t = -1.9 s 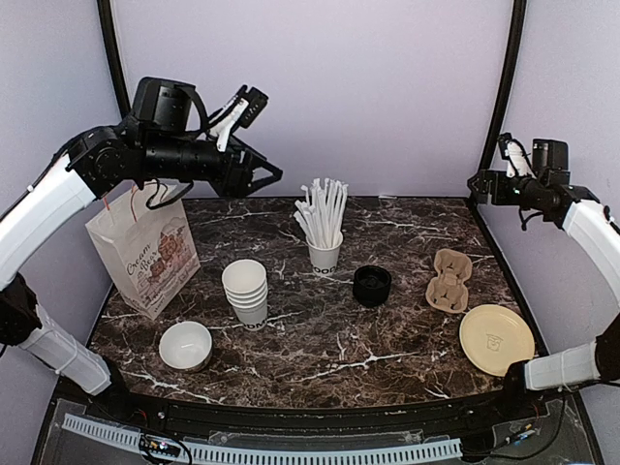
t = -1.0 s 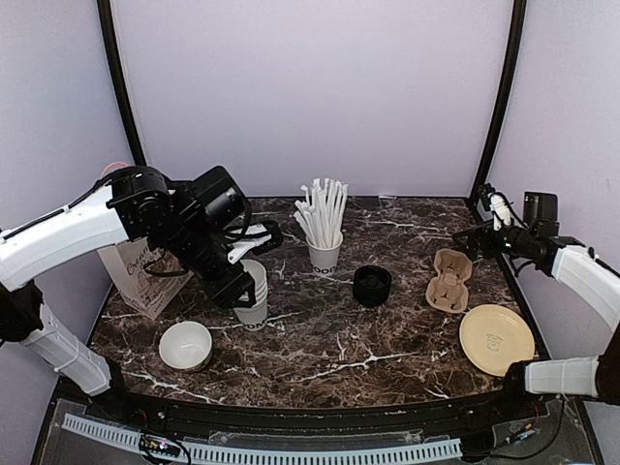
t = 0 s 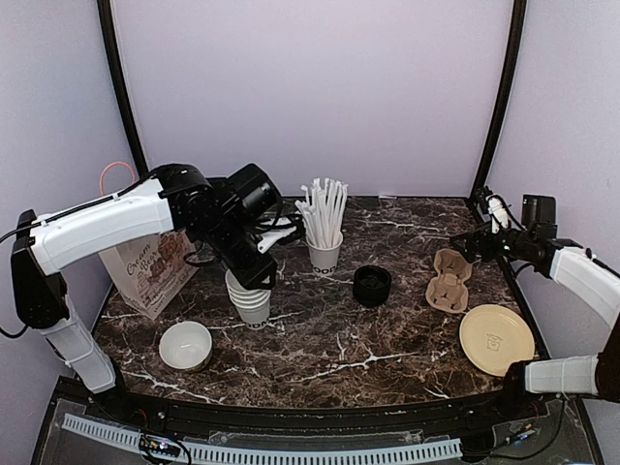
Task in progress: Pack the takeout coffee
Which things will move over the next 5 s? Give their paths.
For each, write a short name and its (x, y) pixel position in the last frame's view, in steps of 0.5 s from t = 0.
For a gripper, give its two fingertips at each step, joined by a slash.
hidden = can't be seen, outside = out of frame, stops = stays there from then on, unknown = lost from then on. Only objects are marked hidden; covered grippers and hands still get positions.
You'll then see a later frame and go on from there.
white paper cup: (248, 286) (247, 285) (246, 284) (246, 284) (245, 282) (226, 247) (225, 233) (227, 224) (239, 218) (268, 223) (312, 297)
stack of white paper cups: (249, 297) (248, 296) (247, 296) (247, 295) (246, 295) (228, 259) (230, 246) (234, 240) (240, 245) (242, 245) hidden
robot's left gripper: (265, 279)/(273, 287) (260, 275)/(272, 289) (256, 283)/(261, 288) (257, 287)/(260, 290) (257, 286)/(258, 287) (237, 250)/(238, 251) (236, 199)/(236, 200) (240, 213)/(240, 214) (237, 211)/(238, 212) (276, 216)/(277, 217) (318, 320)/(318, 321)
robot's right gripper: (452, 239)/(476, 228) (451, 241)/(475, 230) (451, 242)/(475, 231) (450, 243)/(474, 232) (449, 244)/(473, 233) (418, 248)/(434, 232) (419, 249)/(434, 233) (418, 251)/(433, 235) (417, 253)/(432, 237) (420, 256)/(435, 239) (423, 247)/(438, 232)

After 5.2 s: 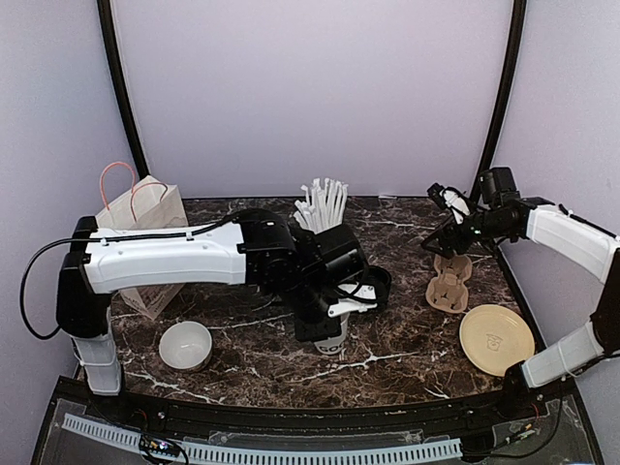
black cup lid: (372, 278) (372, 278) (372, 278) (372, 278) (372, 278) (372, 278) (372, 277) (372, 275) (369, 268) (367, 240) (368, 206)
robot's left gripper: (331, 330)/(331, 331) (335, 333)/(336, 343) (329, 297)/(332, 325) (293, 238)/(309, 266) (289, 241)/(306, 269) (288, 240)/(305, 268) (288, 244)/(305, 272) (288, 248)/(304, 275) (288, 250)/(304, 277) (296, 241)/(314, 281) (315, 182)/(350, 222)
robot's right gripper: (422, 245)/(436, 231) (411, 257)/(423, 243) (394, 247)/(403, 238) (364, 279)/(370, 267) (359, 288)/(365, 278) (359, 285)/(363, 279) (358, 287)/(364, 279) (359, 286)/(362, 283) (362, 280)/(364, 279) (363, 236)/(364, 235) (373, 207)/(372, 207)

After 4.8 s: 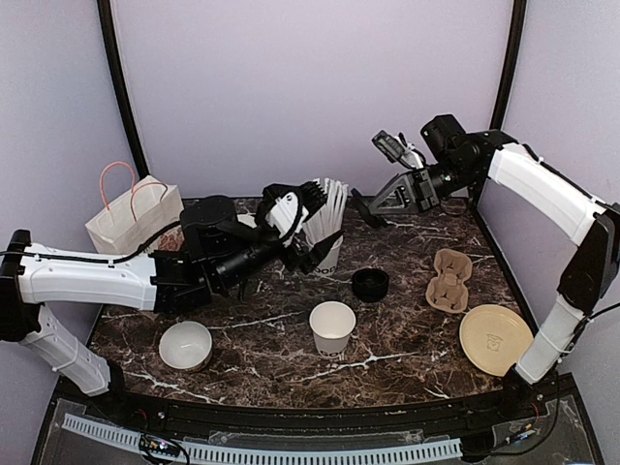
black cup lid: (367, 208) (370, 203) (371, 201) (372, 200) (375, 203) (361, 227) (329, 294) (329, 306) (330, 313) (332, 317) (333, 319)
robot's left gripper: (309, 189)/(341, 230) (336, 191)/(368, 229) (349, 186)/(380, 224) (356, 188)/(386, 223) (359, 194)/(384, 224) (344, 218)/(360, 249) (320, 283)/(332, 311) (319, 296)/(331, 323) (321, 300)/(333, 326) (325, 301)/(337, 327) (329, 294)/(345, 329)
robot's right gripper: (370, 210)/(370, 210) (377, 201)/(376, 202) (378, 200)/(376, 201) (379, 198)/(378, 199) (396, 191)/(385, 194) (408, 235)/(414, 230) (408, 257)/(415, 250) stops

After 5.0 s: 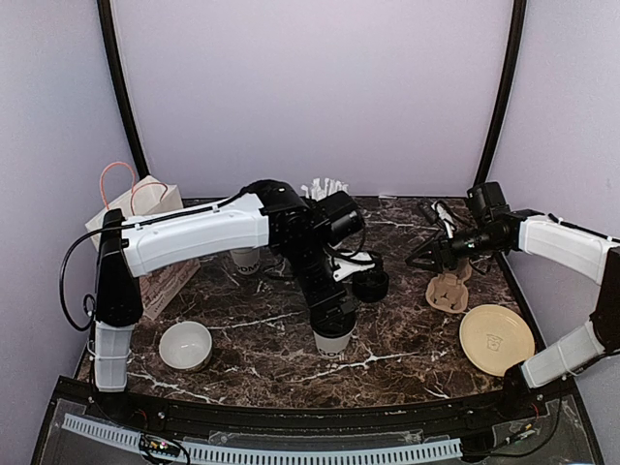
robot's left gripper: (328, 296)/(344, 330) (302, 263)/(326, 291) (299, 290)/(325, 300) (307, 293)/(329, 298) (312, 307)/(328, 311) (315, 309)/(328, 313) (316, 310)/(328, 313) (314, 308)/(328, 312) (301, 288)/(323, 297) (295, 285)/(315, 298) (301, 291)/(317, 305)
robot's right gripper: (407, 262)/(413, 254) (387, 275)/(390, 271) (370, 316)/(370, 315) (362, 322)/(362, 322) (357, 322)/(358, 323) (354, 323)/(355, 325) (353, 323)/(355, 326) (353, 323)/(355, 324) (353, 314)/(356, 314) (361, 309)/(365, 306) (350, 322)/(352, 320)

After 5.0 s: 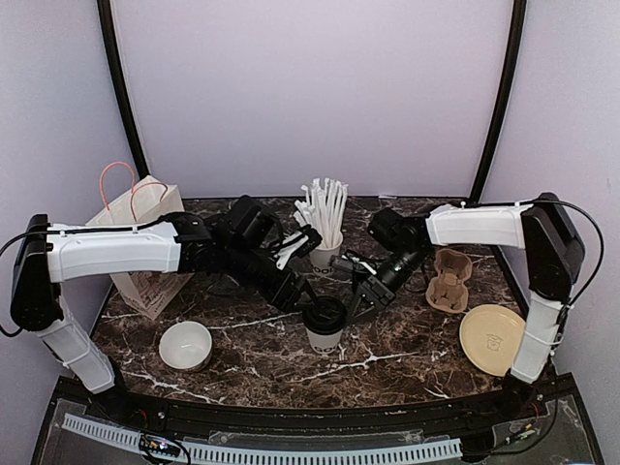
robot's left gripper: (301, 291)/(317, 305) (295, 287)/(314, 302) (300, 288)/(315, 295) (306, 294)/(319, 300) (305, 295)/(315, 300) (303, 293)/(314, 298) (294, 269)/(312, 279) (261, 228)/(288, 243) (246, 220)/(276, 233) stops
robot's right gripper: (349, 320)/(351, 318) (353, 296)/(356, 295) (355, 325)/(357, 321) (343, 317)/(345, 316) (342, 314)/(345, 313) (343, 314)/(347, 313) (352, 299)/(356, 293) (344, 284)/(343, 259) (320, 315)/(315, 282) (323, 320)/(318, 288) (322, 319)/(319, 290)

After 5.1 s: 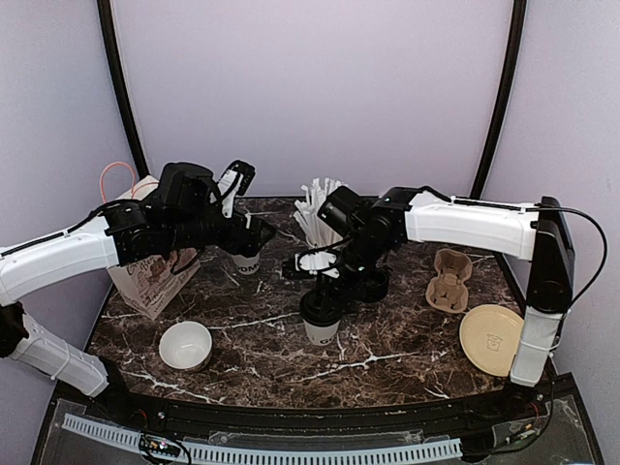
white paper cup: (321, 319) (321, 319) (329, 308) (375, 264) (414, 242) stops
black cup lid: (321, 305) (320, 305) (329, 294) (379, 246) (417, 226) stops
robot's left gripper: (244, 218)/(274, 231) (244, 218)/(274, 231) (244, 218)/(274, 231) (250, 217)/(278, 232) (266, 222)/(289, 240) (257, 216)/(283, 233) (240, 211)/(264, 224) (245, 221)/(261, 228) (246, 228)/(258, 234) (248, 226)/(258, 231) (252, 229)/(256, 231)
robot's right gripper: (322, 319)/(320, 290) (320, 321)/(318, 290) (320, 313)/(319, 285) (385, 242)/(394, 221) (410, 226)/(426, 215) (413, 222)/(433, 212) (412, 212)/(437, 201) (417, 225)/(432, 210) (415, 232)/(428, 216) stops

